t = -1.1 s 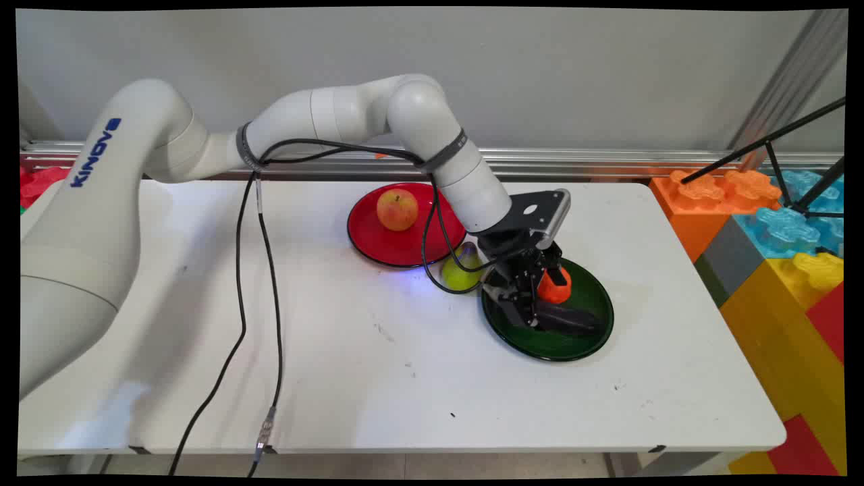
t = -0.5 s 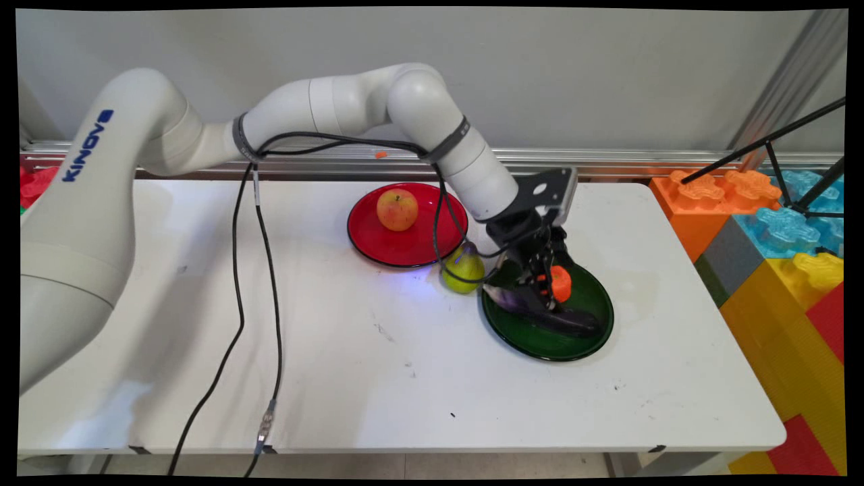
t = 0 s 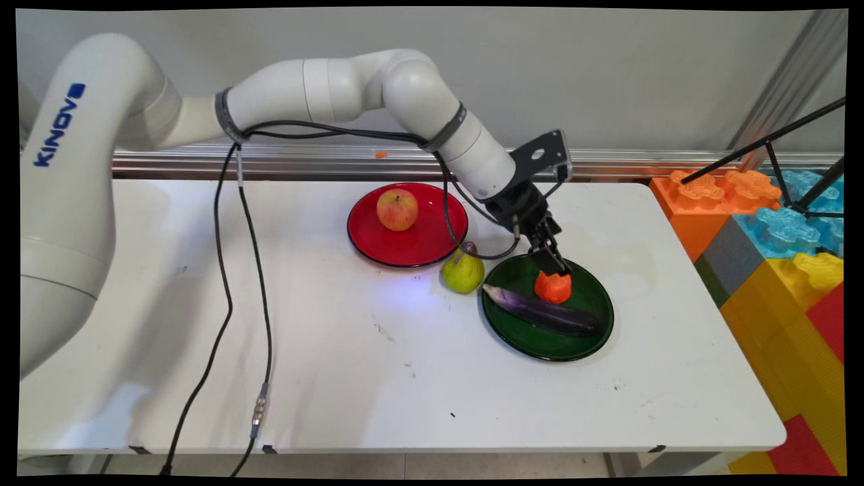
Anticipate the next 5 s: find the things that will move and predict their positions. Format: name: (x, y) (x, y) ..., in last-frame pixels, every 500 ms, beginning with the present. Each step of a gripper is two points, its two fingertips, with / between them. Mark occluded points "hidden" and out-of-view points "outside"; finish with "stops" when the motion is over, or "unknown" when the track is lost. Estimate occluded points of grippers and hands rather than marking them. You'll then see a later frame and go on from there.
orange tangerine: (553, 285) (553, 285) (553, 285) (553, 285) (553, 285) (555, 286) (558, 278) (567, 259) (529, 272) (478, 291) (444, 302)
black robot gripper: (555, 275)/(564, 269) (559, 272)/(557, 264) (565, 276)/(557, 268) (571, 284)/(555, 275) (571, 288)/(554, 279) (569, 287)/(558, 282) (574, 276)/(562, 271) (585, 256)/(572, 250) (544, 270)/(538, 261) (490, 294)/(489, 280) (453, 307)/(450, 290)

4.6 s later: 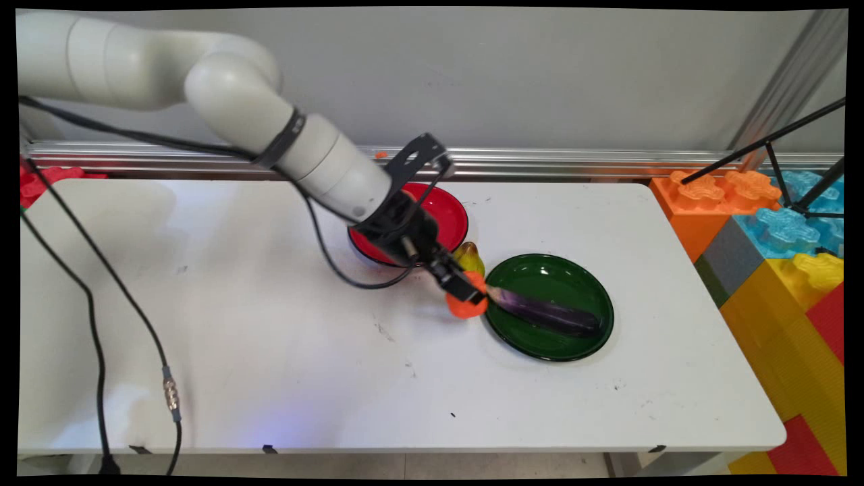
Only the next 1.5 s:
orange tangerine: (467, 296) (438, 304) (429, 306) (426, 306)
black robot gripper: (478, 300)/(478, 285) (446, 309)/(443, 292) (437, 312)/(433, 294) (434, 312)/(430, 294)

